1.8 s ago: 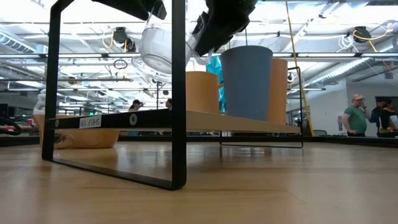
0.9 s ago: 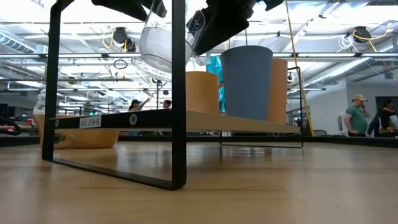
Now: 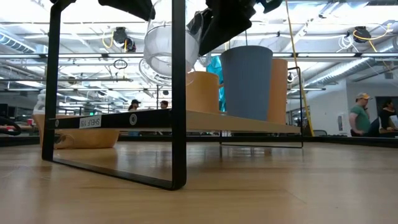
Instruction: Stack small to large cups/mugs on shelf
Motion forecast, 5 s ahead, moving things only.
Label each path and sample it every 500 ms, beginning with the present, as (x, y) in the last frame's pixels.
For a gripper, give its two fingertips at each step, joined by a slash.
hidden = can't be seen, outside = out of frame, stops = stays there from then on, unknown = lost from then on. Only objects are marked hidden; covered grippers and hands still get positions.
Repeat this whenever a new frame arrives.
clear glass mug: (172, 40) (174, 40) (179, 38) (180, 37) (175, 38) (171, 30) (158, 15) (146, 14) (137, 21) (143, 52) (144, 82)
robot's left gripper: (154, 19)/(153, 19) (154, 18)/(153, 18) (154, 19)/(153, 19) (150, 19)/(150, 20) (144, 23)/(144, 24) (142, 14)/(142, 14) outside outside outside (122, 24)/(122, 24) (128, 58)/(128, 58)
robot's right gripper: (198, 52)/(191, 57) (200, 53)/(189, 60) (208, 54)/(193, 63) (212, 44)/(198, 52) (223, 1)/(210, 15) outside outside outside outside outside outside

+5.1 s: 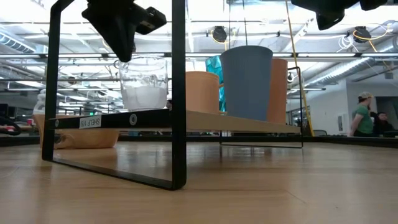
robot's left gripper: (127, 60)/(127, 60) (125, 59)/(125, 59) (131, 56)/(128, 55) (134, 57)/(124, 54) (128, 62)/(118, 59) (134, 63)/(125, 61) (128, 54)/(119, 52) (131, 23)/(123, 21) outside (87, 1)/outside (79, 17)/(75, 13)
robot's right gripper: outside outside outside outside outside outside outside/(290, 5) outside/(290, 2) outside outside outside

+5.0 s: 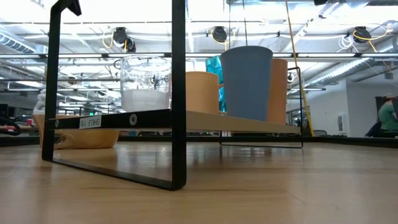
wooden cup with two-hole handle: (78, 131) (78, 131) (78, 131) (78, 131) (78, 131) (78, 131) (78, 131) (78, 131) (78, 131) (79, 131) (85, 113)
robot's left gripper: (79, 17)/(75, 13) (60, 27)/(56, 23) (86, 7)/(85, 3) (95, 33)/(95, 31) (71, 66)/(70, 65) (53, 88)/(54, 88) (46, 103)/(46, 104) (52, 115)/(55, 116) (52, 126)/(54, 129) (53, 128)/(53, 129) (61, 109)/(59, 110)

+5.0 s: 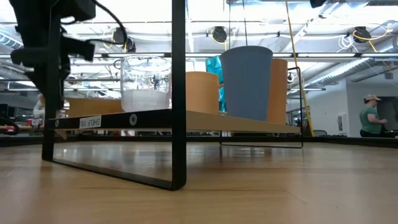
wooden cup with two-hole handle: (85, 113) (109, 60) (127, 12) (148, 6) (165, 1) (174, 0) (177, 0) (181, 0) stops
robot's left gripper: (61, 109)/(59, 110) (86, 61)/(84, 61) (106, 23)/(103, 21) (119, 16)/(116, 13) (148, 4)/(148, 6) outside/(154, 4) outside/(157, 0) outside outside outside outside

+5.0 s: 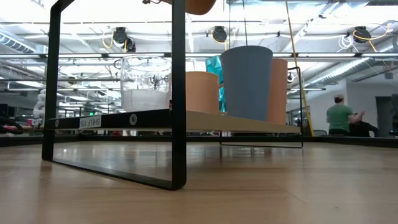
wooden cup with two-hole handle: (182, 0) (186, 0) (188, 0) hidden hidden hidden hidden hidden hidden hidden (207, 10)
robot's left gripper: outside outside outside outside (109, 8)/(109, 7) (108, 20)/(109, 18) stops

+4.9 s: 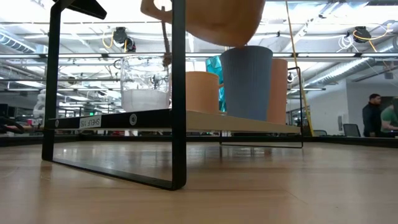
wooden cup with two-hole handle: (207, 7) (206, 20) (198, 36) (187, 60) (183, 77) (180, 77) (180, 77) (180, 77) (180, 77) (178, 77) (176, 77)
robot's right gripper: outside outside (222, 3)/(220, 6) (220, 41)/(216, 45) (214, 42)/(207, 49) (204, 30)/(193, 42) outside outside (254, 16)/(250, 23) (201, 66)/(201, 69) (191, 72)/(192, 74)

